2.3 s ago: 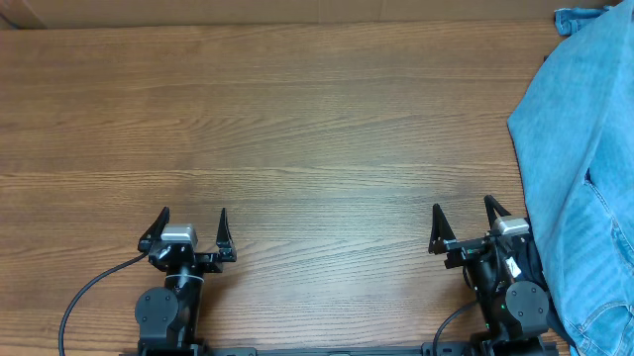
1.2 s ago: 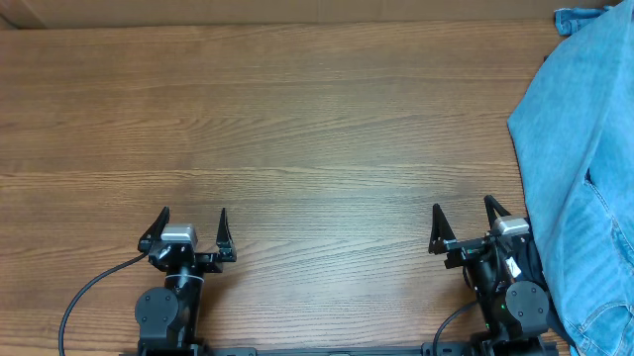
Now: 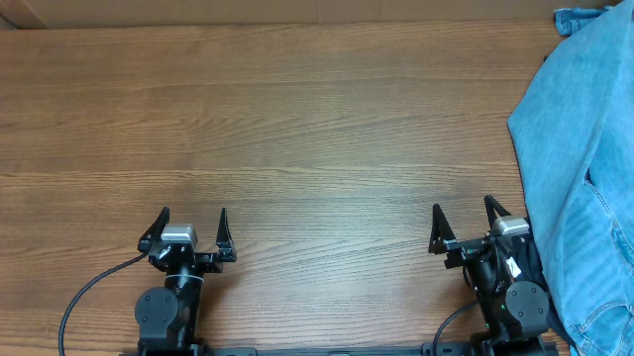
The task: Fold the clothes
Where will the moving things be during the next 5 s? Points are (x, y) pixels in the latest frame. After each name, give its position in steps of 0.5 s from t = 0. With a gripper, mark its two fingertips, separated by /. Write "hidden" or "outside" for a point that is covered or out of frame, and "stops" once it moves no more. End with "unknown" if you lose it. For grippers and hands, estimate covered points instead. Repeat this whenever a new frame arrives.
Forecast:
blue jeans: (586, 170) (586, 170) (586, 170) (586, 170) (586, 170) (586, 170) (586, 170) (580, 169) (549, 166) (518, 163) (451, 146)
robot's left gripper: (169, 209)/(223, 210) (169, 209)/(223, 210) (169, 209)/(223, 210) (168, 208)/(221, 209) (163, 204)/(218, 204) (158, 191)/(216, 190) (163, 188)/(220, 185) (163, 184)/(220, 181) (163, 184)/(220, 181) (160, 183)/(206, 180) (148, 173)/(208, 168)
robot's right gripper: (436, 205)/(485, 197) (436, 205)/(485, 197) (436, 205)/(485, 197) (436, 205)/(485, 198) (441, 204)/(490, 199) (451, 184)/(504, 188) (503, 170)/(560, 194) (541, 210)/(588, 245) (544, 232)/(547, 234) (508, 170)/(508, 171) (318, 129)/(337, 127)

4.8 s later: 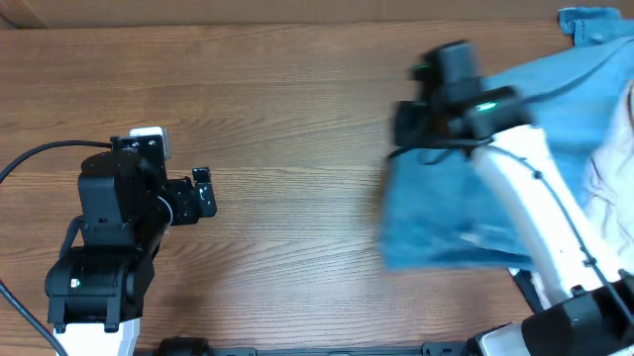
blue jeans: (499, 161) (450, 148) (449, 148) (449, 148) (451, 148) (385, 149) (307, 150) (289, 149) (280, 151) (258, 156) (235, 160)
robot's left gripper: (149, 177)/(207, 172) (157, 172)/(215, 167) (234, 192)/(280, 188) (292, 227)/(334, 217) (334, 235)/(358, 231) (278, 226)/(279, 226) (96, 187)/(129, 149) (174, 240)/(207, 205) (204, 250)/(211, 243) (116, 208)/(116, 207) (87, 226)/(126, 186)
robot's right gripper: (391, 128)/(394, 128) (334, 136)/(380, 133) (467, 108)/(523, 128) (481, 115)/(536, 138) (481, 116)/(536, 139) (482, 116)/(537, 139) (482, 116)/(537, 140) (482, 118)/(537, 141) (482, 119)/(538, 141) (479, 119)/(535, 141) (423, 138)/(468, 150)

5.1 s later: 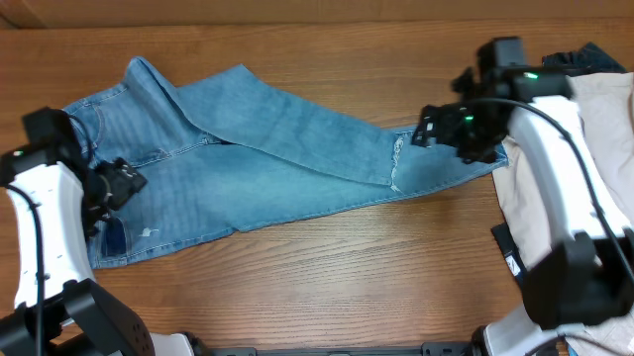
blue jeans: (231, 161) (231, 161) (231, 161) (237, 155) (238, 148) (237, 146) (236, 146) (226, 163) (219, 174) stops
robot's left gripper: (101, 229)/(140, 191) (145, 243)/(184, 211) (153, 256)/(191, 226) (153, 253)/(190, 223) (153, 252)/(189, 222) (151, 248)/(188, 220) (132, 254)/(167, 225) (89, 281)/(110, 243) (77, 238)/(102, 197) (134, 217)/(169, 185) (143, 216)/(181, 187)
robot's right gripper: (410, 144)/(453, 154) (374, 147)/(411, 153) (376, 143)/(405, 148) (388, 138)/(388, 138) (534, 35)/(552, 59) (484, 83)/(508, 100) (471, 125)/(498, 141) (469, 130)/(497, 145) (425, 98)/(456, 105) (407, 64)/(435, 66) (400, 68)/(431, 70)

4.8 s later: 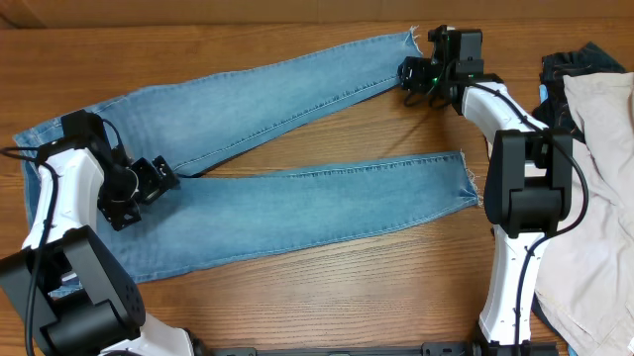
blue jeans: (219, 174) (219, 174) (228, 177) (243, 182) (258, 187) stops
robot's left gripper: (141, 217)/(179, 187) (143, 217)/(180, 187) (141, 219)/(179, 189) (129, 228)/(170, 200) (120, 230)/(164, 203) (119, 235)/(163, 210) (107, 248)/(144, 217) (93, 260)/(119, 228) (84, 272)/(113, 228) (79, 246)/(111, 200) (90, 235)/(124, 192)
robot's right gripper: (401, 69)/(431, 71) (401, 70)/(429, 72) (431, 89)/(431, 89) (480, 156)/(481, 156) (472, 171)/(473, 171) (496, 118)/(520, 128) (503, 127)/(529, 137) (498, 128)/(524, 139) (497, 125)/(528, 140) (515, 139)/(548, 162) (473, 221)/(496, 247)

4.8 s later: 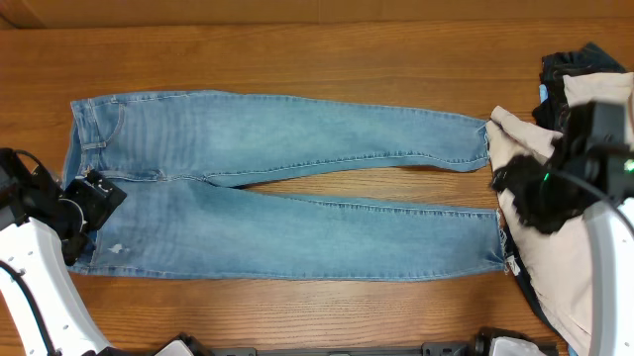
blue jeans: (262, 188) (262, 188) (262, 188) (262, 188) (260, 185) (257, 181) (256, 181) (255, 182) (253, 182) (249, 181) (245, 180)
robot's left gripper: (89, 237)/(123, 194) (90, 234)/(124, 192) (90, 234)/(124, 191) (90, 234)/(124, 191) (87, 241)/(122, 198) (87, 270)/(119, 223) (80, 304)/(98, 255) (87, 295)/(103, 252) (98, 261)/(98, 260) (84, 261)/(85, 259) (55, 279)/(56, 277)
robot's right gripper: (487, 190)/(515, 215) (456, 245)/(474, 273) (464, 262)/(475, 292) (480, 264)/(484, 275) (485, 259)/(485, 259) (497, 232)/(497, 232) (496, 235)/(496, 235) (495, 237)/(495, 237) (495, 237)/(495, 237) (511, 215)/(511, 215) (532, 198)/(532, 198)

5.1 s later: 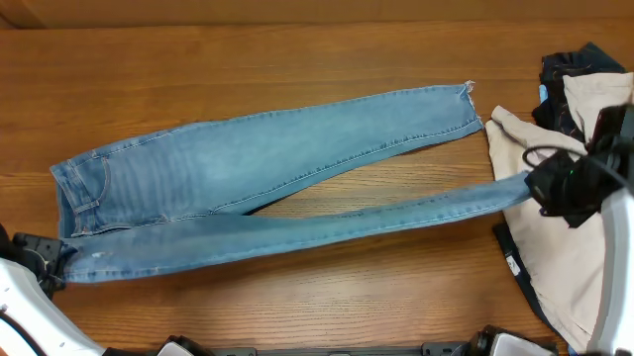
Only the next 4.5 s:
blue jeans: (245, 180) (248, 167) (242, 165) (242, 164) (243, 162) (248, 157) stops
robot's left gripper: (50, 275)/(51, 273) (48, 228)/(49, 225) (43, 201)/(44, 199) (46, 185)/(47, 181) (48, 180)/(49, 176) (35, 201)/(53, 156) (75, 223)/(98, 180) (94, 211)/(124, 174) (102, 213)/(134, 176) (103, 213)/(134, 176)
robot's right gripper: (535, 193)/(535, 193) (518, 137)/(518, 137) (491, 110)/(492, 110) (487, 111)/(487, 111) (483, 96)/(485, 97) (474, 81)/(498, 98) (470, 104)/(497, 118) (465, 103)/(492, 114) (451, 109)/(476, 118) (452, 107)/(478, 116)

